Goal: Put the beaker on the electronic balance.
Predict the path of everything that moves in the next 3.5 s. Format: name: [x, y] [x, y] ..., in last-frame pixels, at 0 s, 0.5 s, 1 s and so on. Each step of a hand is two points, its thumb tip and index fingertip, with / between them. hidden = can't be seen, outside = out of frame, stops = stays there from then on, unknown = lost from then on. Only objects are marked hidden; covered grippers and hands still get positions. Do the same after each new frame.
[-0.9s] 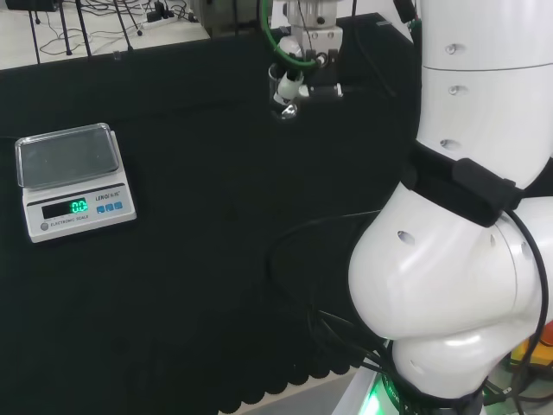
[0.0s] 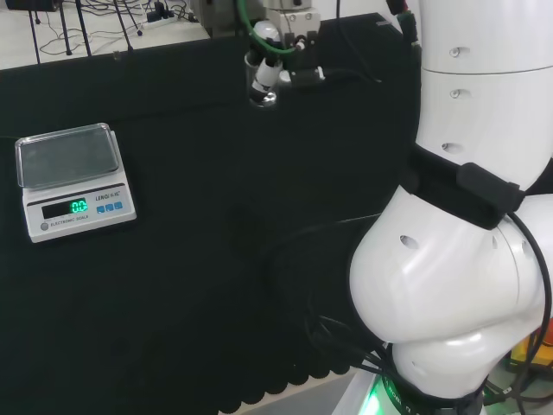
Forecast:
clear glass beaker: [262, 80] [195, 87] [126, 107] [94, 120] [82, 130] [79, 137] [78, 142] [77, 146]
robot hand: [257, 95]/[255, 61] [191, 103]/[186, 67] [125, 122]/[114, 85] [94, 135]/[81, 98] [82, 145]/[68, 109] [79, 151]/[65, 116] [77, 156]/[64, 121] [76, 160]/[63, 124]

